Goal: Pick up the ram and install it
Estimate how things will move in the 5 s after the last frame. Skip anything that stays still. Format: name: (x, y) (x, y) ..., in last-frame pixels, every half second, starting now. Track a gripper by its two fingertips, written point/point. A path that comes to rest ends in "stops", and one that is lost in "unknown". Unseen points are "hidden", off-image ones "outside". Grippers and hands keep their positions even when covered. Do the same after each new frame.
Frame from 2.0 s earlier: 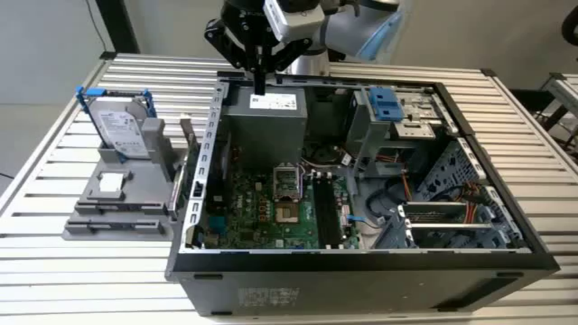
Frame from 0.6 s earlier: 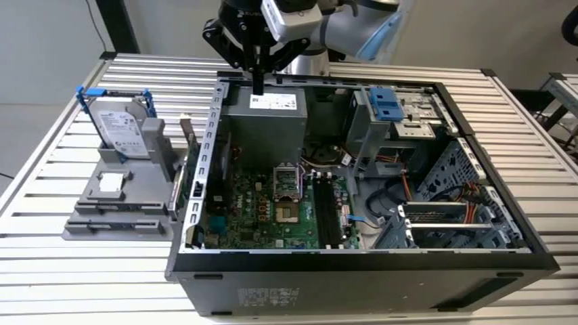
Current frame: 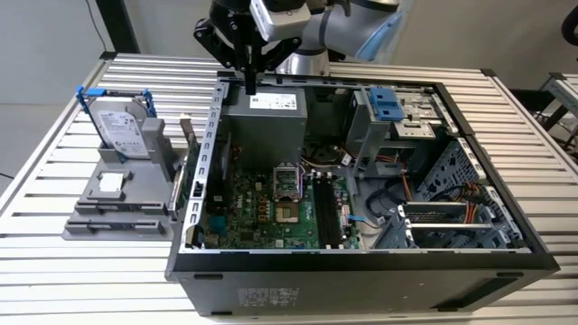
gripper: (253, 91)/(253, 91) (246, 91)/(246, 91) (241, 91)/(241, 91) (233, 90)/(233, 90) (226, 90)/(226, 90) (222, 90)/(222, 90) (216, 90)/(216, 90) (209, 90)/(209, 90) (201, 89)/(201, 89) (192, 89)/(192, 89) (183, 89)/(183, 89)

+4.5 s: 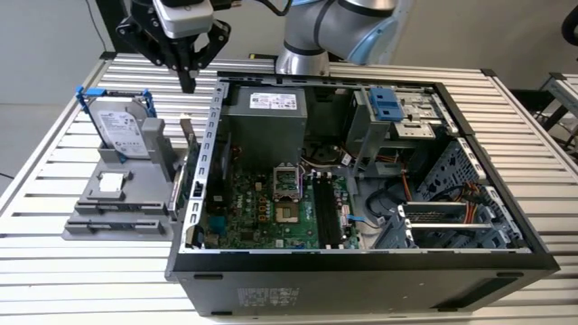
gripper: (192, 89)/(192, 89) (183, 89)/(183, 89) (173, 88)/(173, 88) (163, 88)/(163, 88) (153, 88)/(153, 88) (142, 87)/(142, 87) (130, 87)/(130, 87) (120, 86)/(120, 86) (110, 86)/(110, 86) (101, 86)/(101, 86) (94, 86)/(94, 86)

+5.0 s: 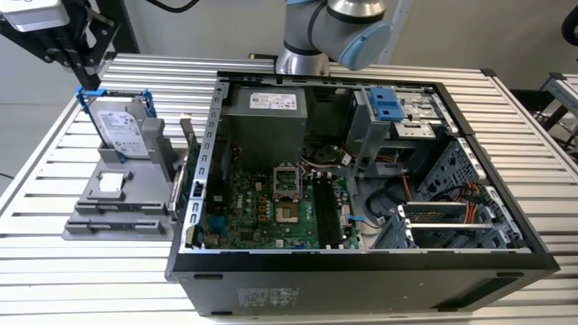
gripper: (94, 86)/(94, 86) (90, 85)/(90, 85) (90, 85)/(90, 85) (88, 87)/(88, 87) (84, 92)/(84, 92) (80, 97)/(80, 97) (76, 103)/(76, 103) (71, 111)/(71, 111) (66, 119)/(66, 119) (63, 124)/(63, 124) (62, 125)/(62, 125)

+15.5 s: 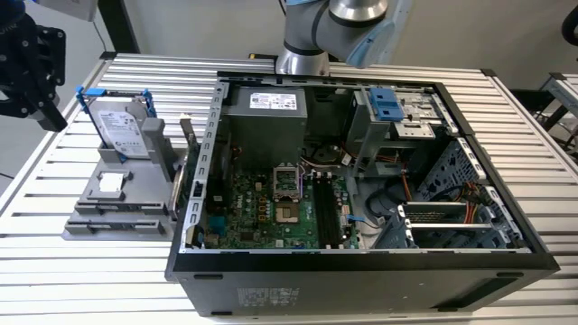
gripper: (56, 126)/(56, 126) (56, 126)/(56, 126) (55, 126)/(55, 126) (55, 126)/(55, 126) (55, 126)/(55, 126) (56, 126)/(56, 126) (56, 126)/(56, 126) (56, 126)/(56, 126) (56, 126)/(56, 126) (66, 94)/(33, 147) (66, 94)/(33, 147)

